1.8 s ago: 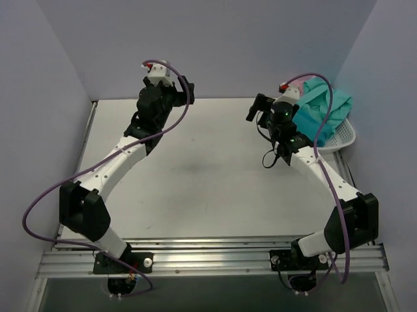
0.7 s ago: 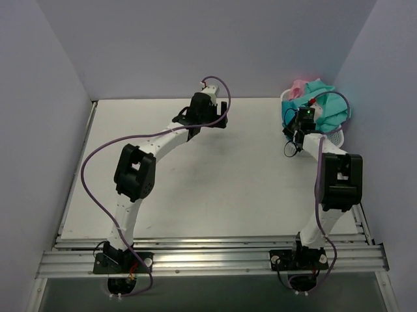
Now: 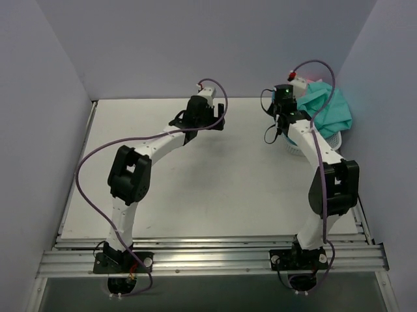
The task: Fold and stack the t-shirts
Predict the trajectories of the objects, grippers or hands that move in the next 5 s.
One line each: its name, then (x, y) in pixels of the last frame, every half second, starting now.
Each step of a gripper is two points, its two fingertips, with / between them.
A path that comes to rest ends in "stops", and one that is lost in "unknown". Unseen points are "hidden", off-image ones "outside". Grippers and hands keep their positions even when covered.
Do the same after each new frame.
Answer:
dark teal t-shirt: (289, 122) (191, 144) (188, 145) (185, 146) stops
left gripper: (223, 105)/(222, 129) (148, 93)/(169, 104) (148, 112)/(162, 124) (149, 131)/(156, 145) (145, 147)/(145, 161) (149, 144)/(143, 161) (150, 149)/(144, 163) (154, 149)/(147, 164) (159, 153)/(151, 169) (163, 159)/(154, 172) (159, 159)/(151, 171)
right gripper: (270, 111)/(273, 113) (188, 126)/(217, 127) (198, 133)/(224, 134) (209, 139)/(231, 142) (218, 144)/(238, 148) (220, 144)/(240, 147) (220, 145)/(239, 148) (220, 144)/(240, 148) (221, 146)/(241, 149) (223, 146)/(243, 149) (224, 145)/(245, 148)

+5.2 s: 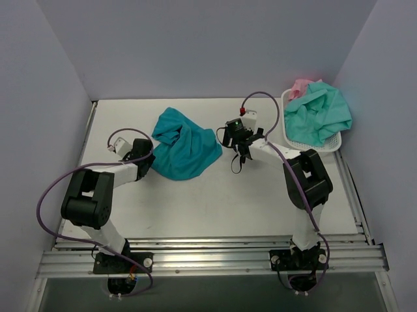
dark teal t-shirt: (183, 146) (183, 146) (184, 146) (178, 141) (170, 136) (172, 134) (176, 133) (184, 129) (194, 133) (198, 139) (198, 141)
left gripper: (155, 157)/(149, 169) (156, 156)/(152, 162) (156, 152)/(154, 156) (168, 123)/(168, 126) (181, 91)/(183, 93) (188, 87)/(190, 89) (192, 91)/(195, 93) (189, 78)/(190, 82) (185, 91)/(187, 94) (184, 95)/(186, 98) (183, 96)/(185, 99)
right gripper: (224, 144)/(245, 148) (225, 144)/(246, 148) (225, 146)/(246, 151) (217, 152)/(236, 157) (207, 158)/(224, 163) (182, 165)/(199, 168) (153, 171)/(169, 172) (135, 167)/(151, 167) (144, 170)/(160, 170) (156, 169)/(180, 169) (160, 165)/(180, 165)

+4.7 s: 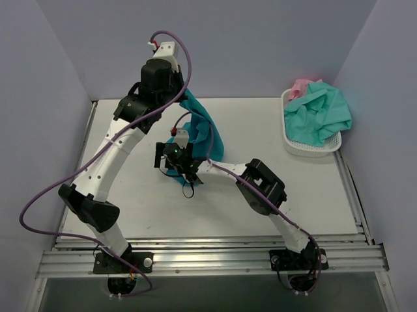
dark teal t-shirt: (198, 140) (198, 141) (198, 143) (198, 144) (202, 155) (209, 175) (217, 168) (226, 155) (216, 174) (203, 191) (202, 182)
left gripper: (184, 95)/(186, 98) (183, 96)/(185, 99) (181, 97)/(183, 101) (180, 98)/(181, 101) (170, 99)/(172, 102) (155, 102)/(157, 104) (128, 102)/(130, 105) (98, 101)/(100, 104) (86, 114)/(89, 116) (143, 119)/(146, 122) (149, 117)/(154, 121)
right gripper: (156, 167)/(182, 167) (161, 164)/(179, 164) (167, 161)/(175, 161) (170, 160)/(174, 161) (198, 156)/(200, 158) (243, 149)/(244, 152) (284, 140)/(285, 143) (317, 130)/(317, 133) (341, 122)/(341, 125) (279, 133)/(281, 135) (251, 133)/(257, 134)

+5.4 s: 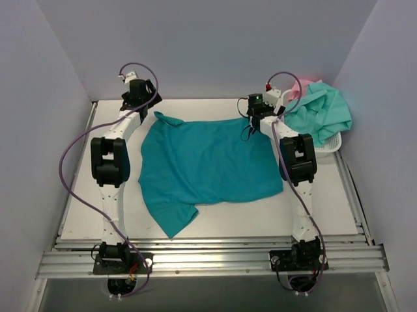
left gripper: (147, 95)/(160, 101) (147, 92)/(162, 100) (157, 114)/(167, 117) (166, 118)/(173, 120) (174, 117)/(179, 119) (177, 106)/(181, 109) (180, 96)/(183, 99) (179, 98)/(180, 103) (171, 115)/(173, 121) (176, 114)/(179, 119) (180, 114)/(182, 119)
right gripper: (250, 115)/(264, 117) (241, 103)/(266, 111) (234, 120)/(251, 122) (239, 127)/(251, 129) (244, 128)/(253, 129) (247, 129)/(253, 130) (249, 130)/(253, 132) (250, 133)/(253, 134) (250, 137)/(253, 138) stops

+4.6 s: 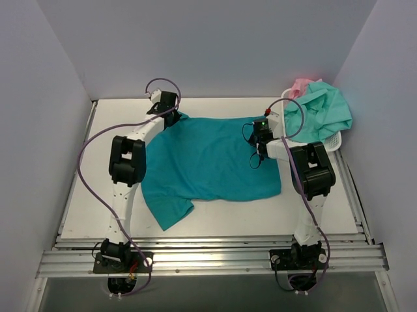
dark teal t-shirt: (204, 162) (204, 162) (205, 157) (205, 156) stops
left gripper: (177, 112)/(180, 118) (180, 115)/(183, 119) (184, 111)/(187, 114) (187, 96)/(195, 99) (189, 80)/(202, 84) (174, 107)/(188, 115) (158, 155)/(172, 165) (151, 189)/(164, 203) (172, 186)/(178, 199) (164, 184)/(169, 193) (155, 182)/(158, 187)
right gripper: (250, 140)/(253, 141) (250, 140)/(253, 141) (251, 140)/(254, 141) (248, 138)/(261, 141) (245, 137)/(267, 141) (242, 150)/(263, 156) (238, 171)/(256, 177) (235, 185)/(252, 193) (239, 182)/(256, 189) (243, 183)/(259, 191) (247, 183)/(261, 192)

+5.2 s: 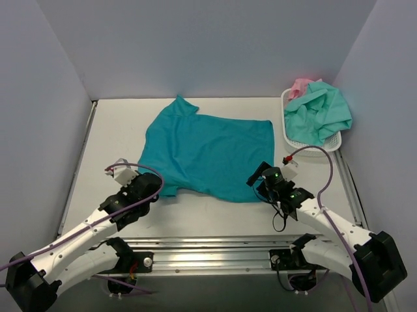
dark teal t-shirt: (204, 154) (203, 157) (203, 157) (203, 157) (203, 157) (203, 157) (203, 158) (205, 162) (208, 166) (211, 168) (213, 170)
left gripper: (150, 180)/(153, 183) (152, 180)/(156, 183) (152, 180)/(156, 183) (152, 180)/(156, 183) (152, 180)/(156, 183) (153, 180)/(156, 183) (150, 180)/(153, 183) (142, 180)/(144, 183) (145, 174)/(147, 177) (171, 156)/(173, 160) (175, 152)/(177, 155)
right gripper: (248, 184)/(261, 193) (247, 197)/(260, 206) (243, 202)/(256, 211) (251, 194)/(262, 202) (254, 195)/(261, 201) (262, 199)/(264, 202) (268, 198)/(270, 201) (277, 191)/(278, 193) (282, 184)/(283, 187) (279, 180)/(279, 183) (273, 183)/(274, 187)

